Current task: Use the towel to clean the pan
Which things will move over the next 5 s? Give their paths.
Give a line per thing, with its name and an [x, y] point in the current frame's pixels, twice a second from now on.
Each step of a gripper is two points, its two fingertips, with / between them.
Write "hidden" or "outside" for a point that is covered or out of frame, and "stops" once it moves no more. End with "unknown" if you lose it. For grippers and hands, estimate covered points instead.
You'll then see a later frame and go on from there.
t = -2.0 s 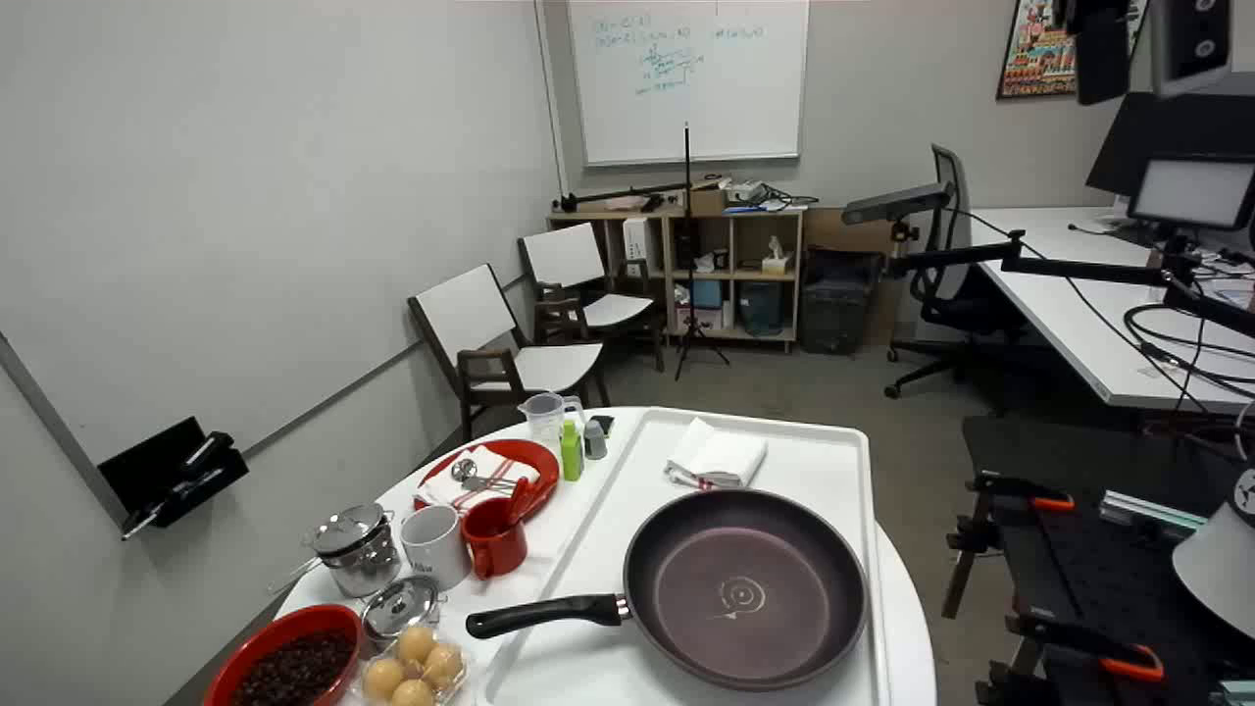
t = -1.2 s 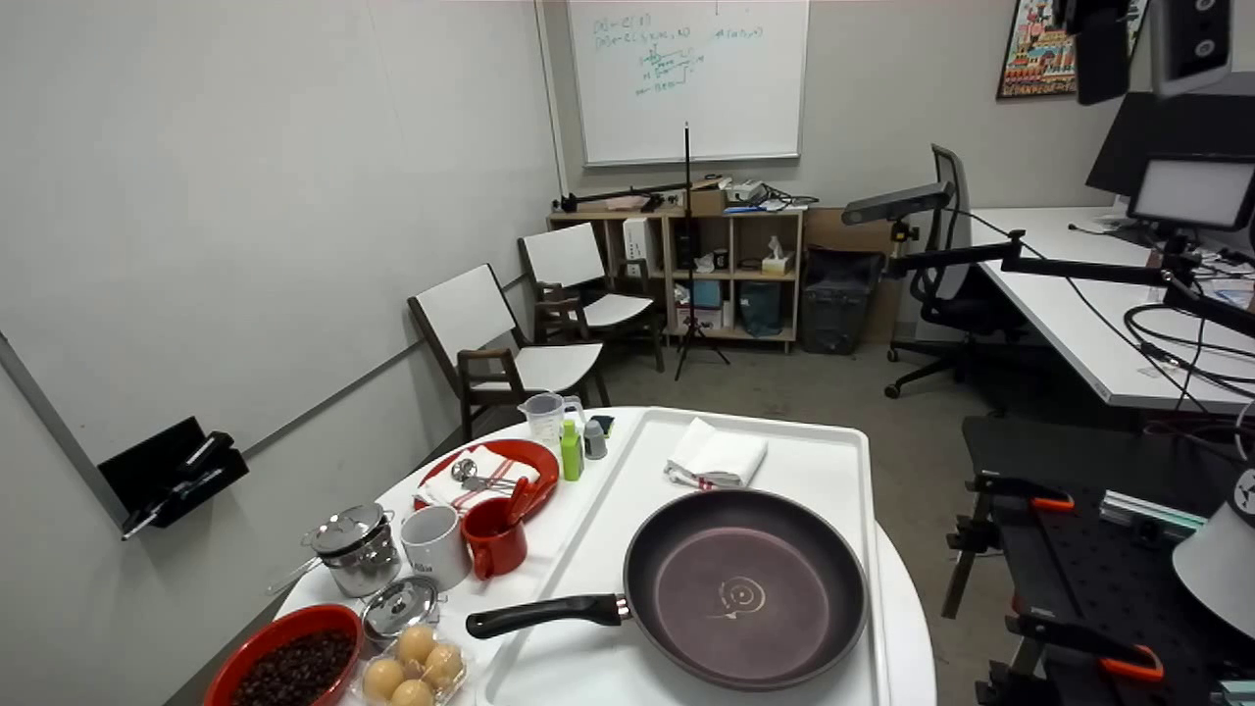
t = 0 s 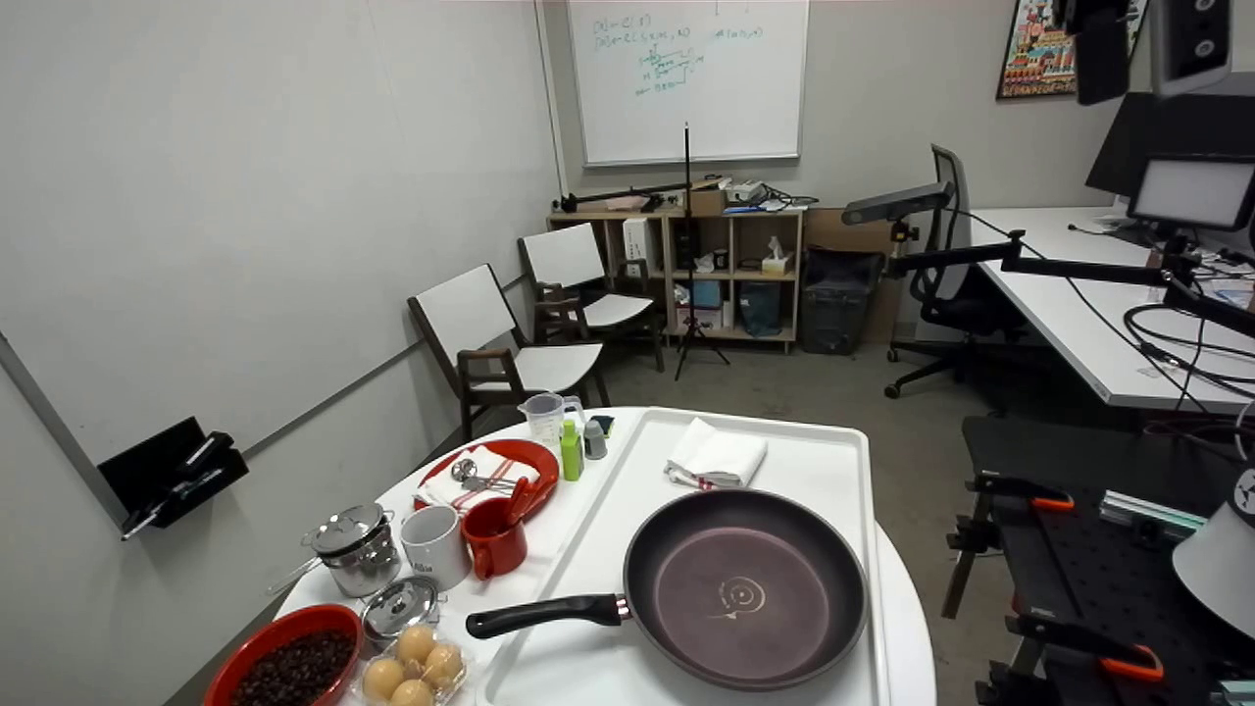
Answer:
gripper: [1092, 102]/[1163, 99] [1092, 102]/[1163, 99] [1094, 99]/[1164, 94] [1028, 125]/[1075, 129] [846, 212]/[827, 236] [755, 230]/[715, 249] [714, 247]/[670, 262] [698, 275]/[660, 294] [689, 302]/[658, 324] [689, 318]/[660, 341] [689, 318]/[660, 341]

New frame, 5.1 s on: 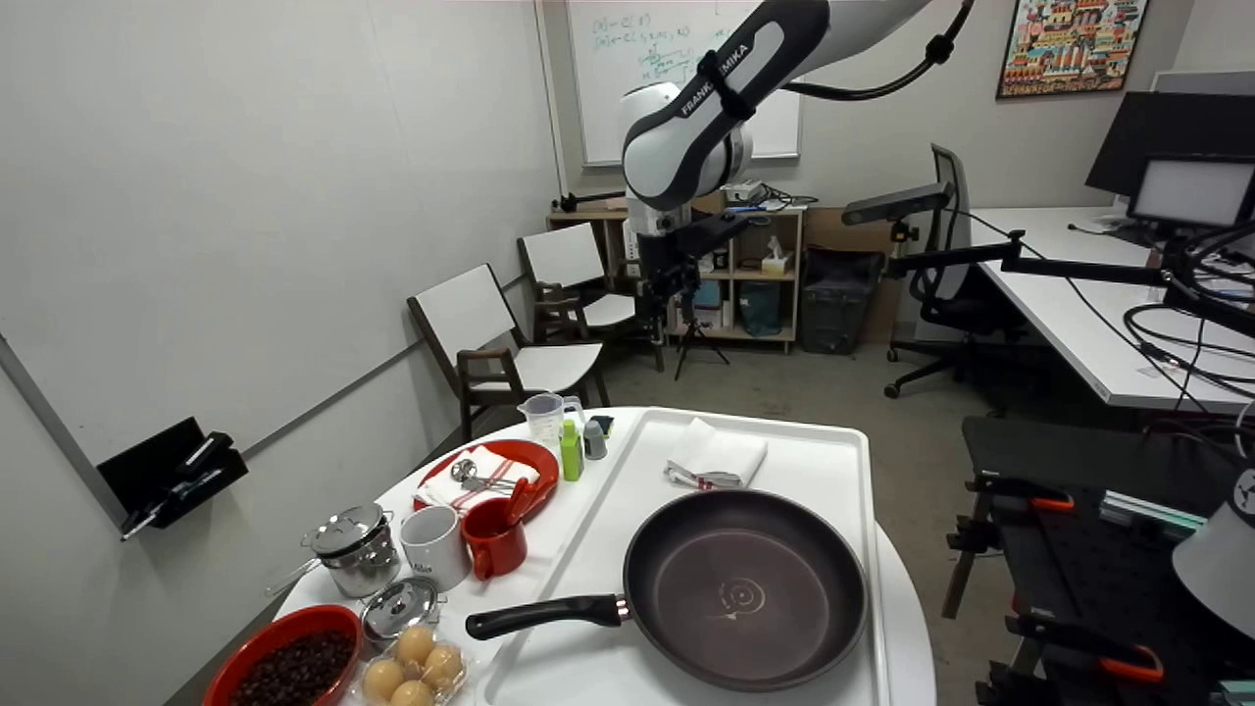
gripper: [689, 318]/[660, 341] [695, 328]/[666, 351] [697, 349]/[669, 373] [700, 377]/[675, 403] [721, 390]/[699, 415] [725, 418]/[713, 446] [725, 432]/[723, 460] [717, 439]/[719, 469] stops

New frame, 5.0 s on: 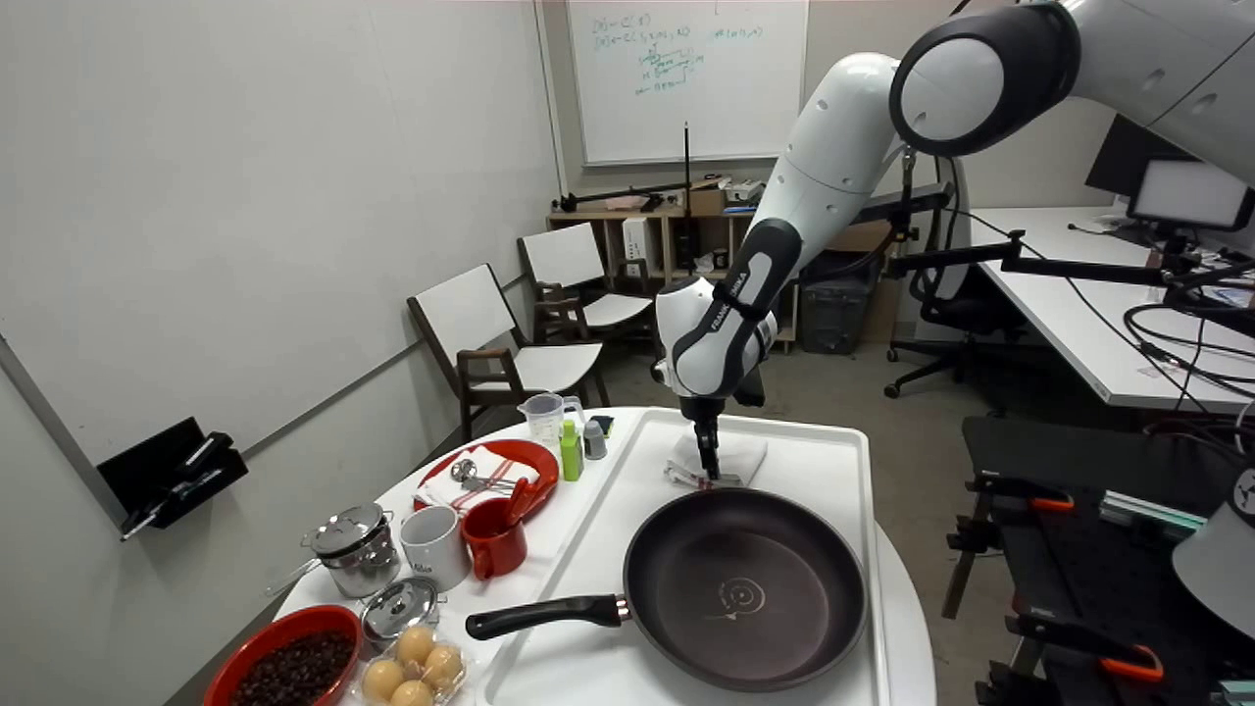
white towel with red stripes: [716, 459] [716, 459] [716, 459] [716, 459] [712, 458] [713, 462] [717, 471] [730, 468] [747, 488] [764, 516] [776, 563]
gripper: [713, 446]/[715, 476] [717, 447]/[718, 475] [719, 459]/[719, 470] [720, 462]/[720, 464] [717, 442]/[717, 444] [716, 432]/[716, 434] [726, 458]/[727, 459] [745, 480]/[747, 482] [770, 486]/[772, 488] [794, 494]/[796, 497] [782, 501]/[785, 503]

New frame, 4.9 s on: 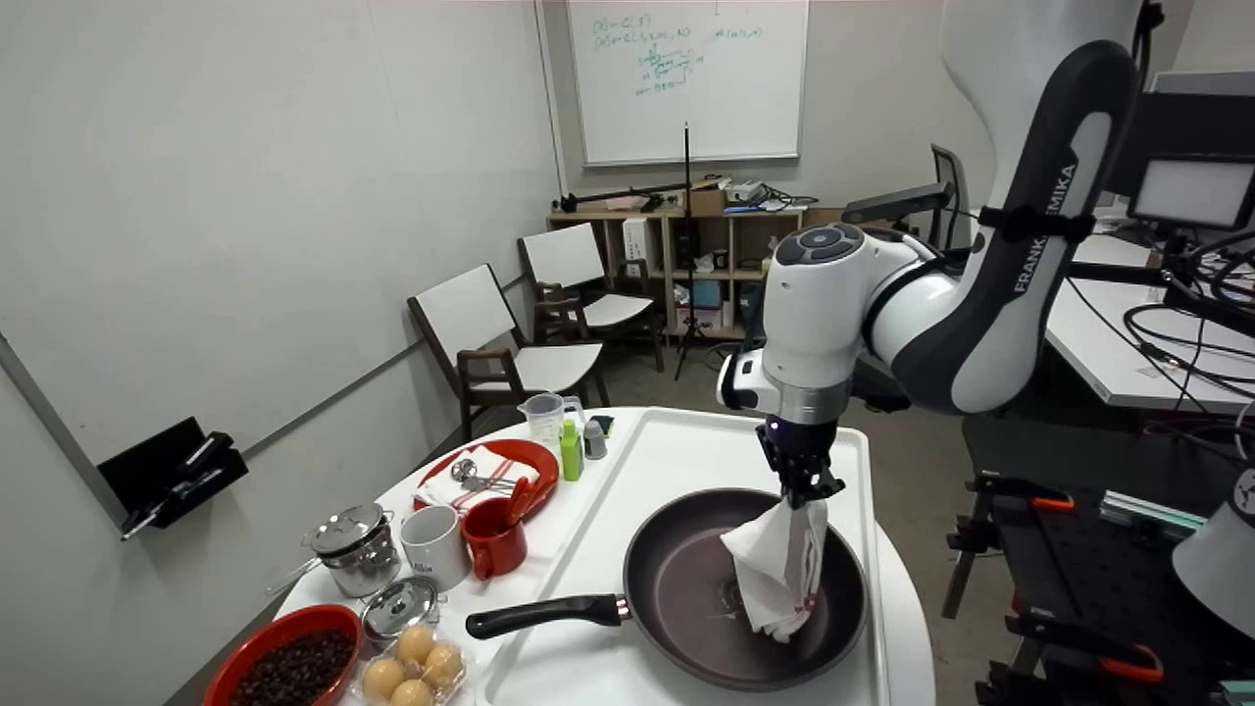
white towel with red stripes: [778, 565] [760, 554] [759, 555] [759, 558] [759, 561] [761, 566] [764, 569] [774, 571] [786, 573] [772, 573] [746, 584]
gripper: [788, 503]/[790, 505] [745, 485]/[747, 487] [732, 487]/[738, 495] [731, 483]/[740, 498] [729, 479]/[744, 503] [731, 477]/[760, 521] [747, 507]/[763, 529] [784, 530]/[786, 533] [813, 537]/[815, 539] [776, 533]/[777, 535] [739, 546]/[740, 548]

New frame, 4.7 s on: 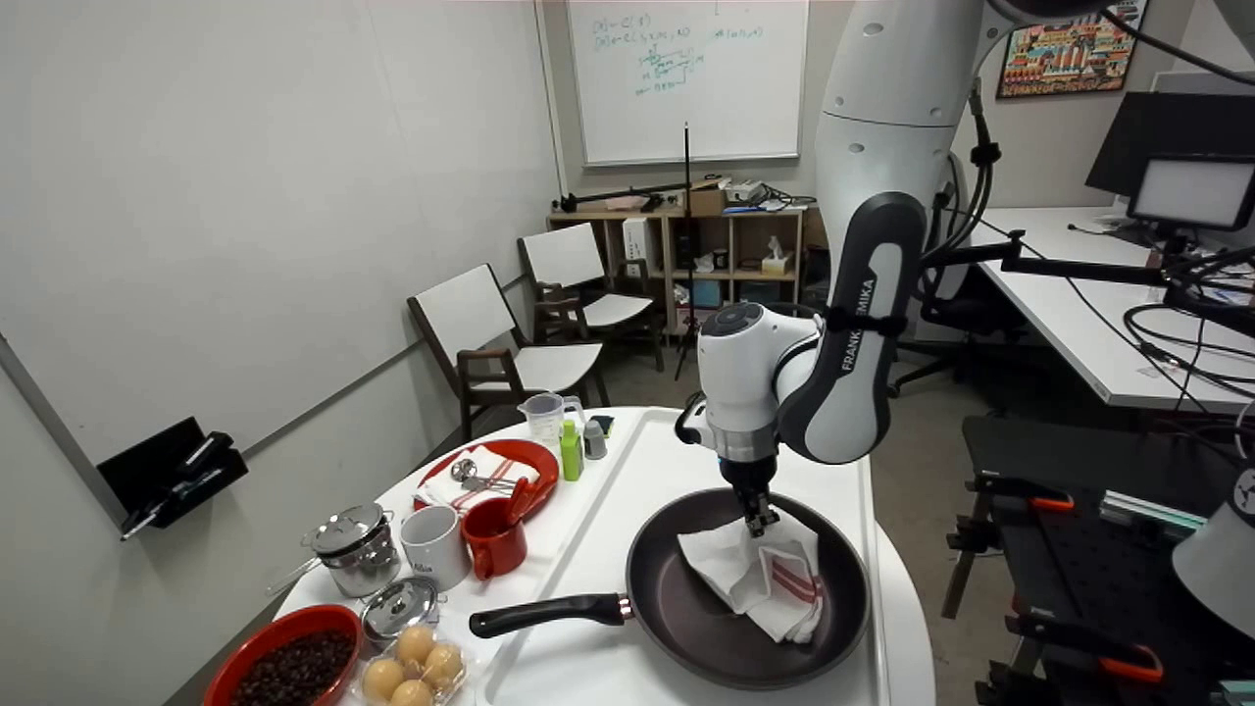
white towel with red stripes: [757, 573] [738, 594] [741, 616] [790, 608] [804, 607] [798, 617] [766, 616] [737, 614] [733, 610] [730, 606] [724, 575]
gripper: [753, 530]/[754, 533] [732, 570]/[733, 573] [756, 613]/[759, 616] [835, 602]/[838, 604] [848, 588]/[851, 589] [842, 625]/[846, 626] [782, 620]/[786, 622] [732, 577]/[735, 579] [727, 583]/[730, 585] [695, 577]/[697, 579] [674, 537]/[676, 540]

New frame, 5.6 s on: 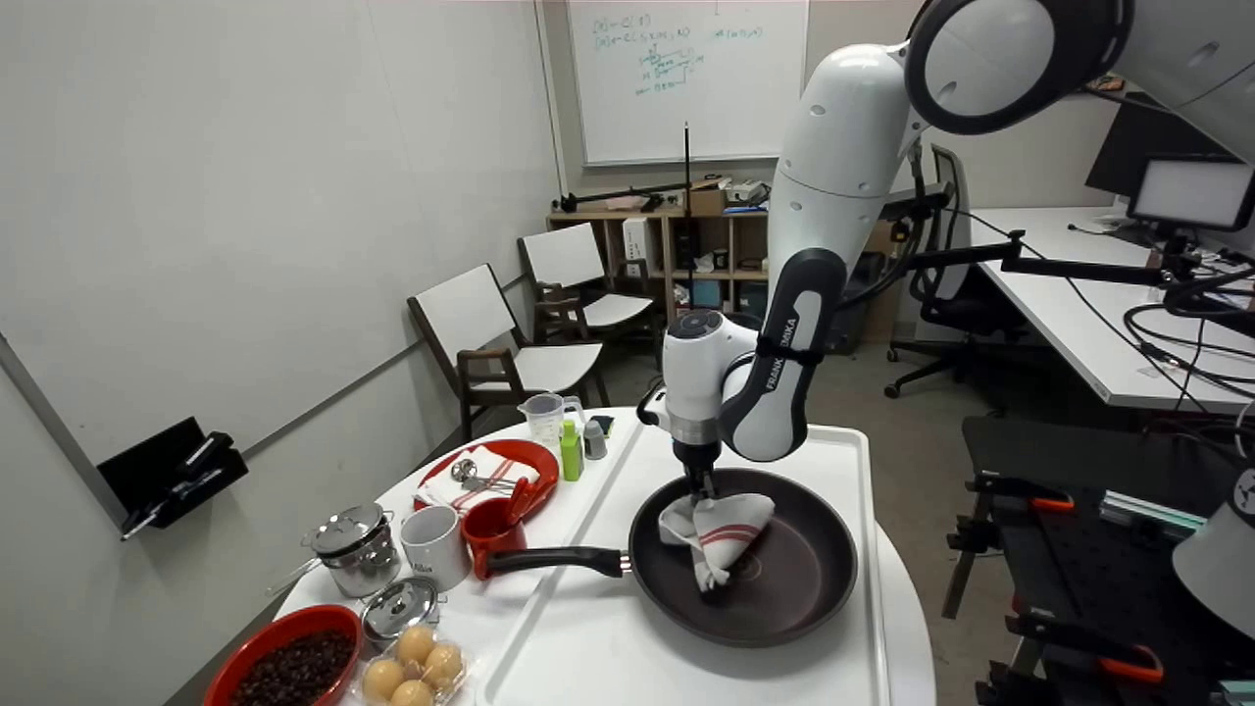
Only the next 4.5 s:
white towel with red stripes: [718, 535] [739, 536] [788, 547] [801, 557] [817, 592] [821, 616] [811, 622] [801, 625] [781, 588] [765, 559]
black frying pan: [730, 557] [735, 555] [755, 563] [755, 564] [754, 574] stops
gripper: [696, 500]/[697, 502] [717, 503]/[718, 505] [775, 514]/[777, 516] [799, 527]/[801, 530] [810, 563]/[813, 565] [813, 606]/[816, 608] [795, 608]/[799, 610] [768, 584]/[771, 586] [742, 530]/[745, 533] [733, 477]/[734, 479]

